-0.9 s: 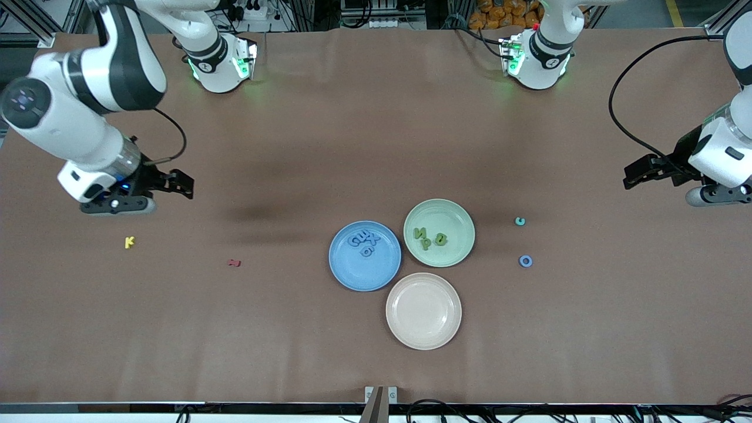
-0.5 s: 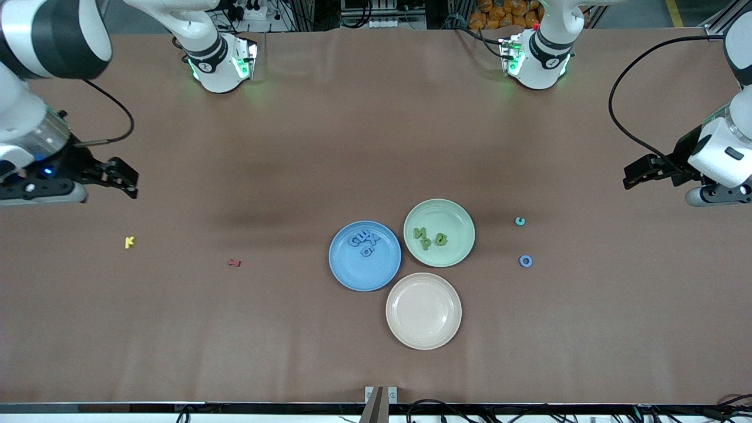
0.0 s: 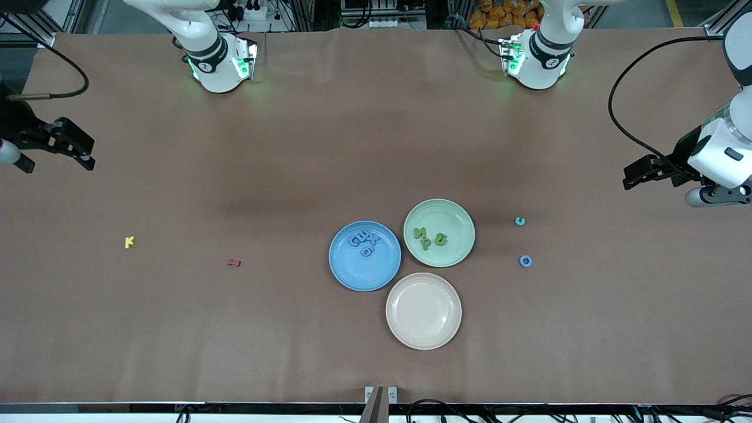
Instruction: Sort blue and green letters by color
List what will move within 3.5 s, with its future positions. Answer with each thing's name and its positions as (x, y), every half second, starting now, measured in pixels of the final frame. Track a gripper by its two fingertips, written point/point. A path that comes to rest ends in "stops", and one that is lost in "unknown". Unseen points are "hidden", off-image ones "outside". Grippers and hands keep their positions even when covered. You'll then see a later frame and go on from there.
robot's left gripper: (627, 186)/(671, 183) (627, 187)/(671, 183) (627, 187)/(671, 183) (636, 189)/(682, 185) (649, 189)/(697, 186) (655, 188)/(704, 185) (656, 174)/(705, 171) (656, 159)/(707, 156)
robot's right gripper: (35, 169)/(90, 166) (22, 162)/(74, 160) (28, 150)/(79, 148) (34, 153)/(85, 151) stops

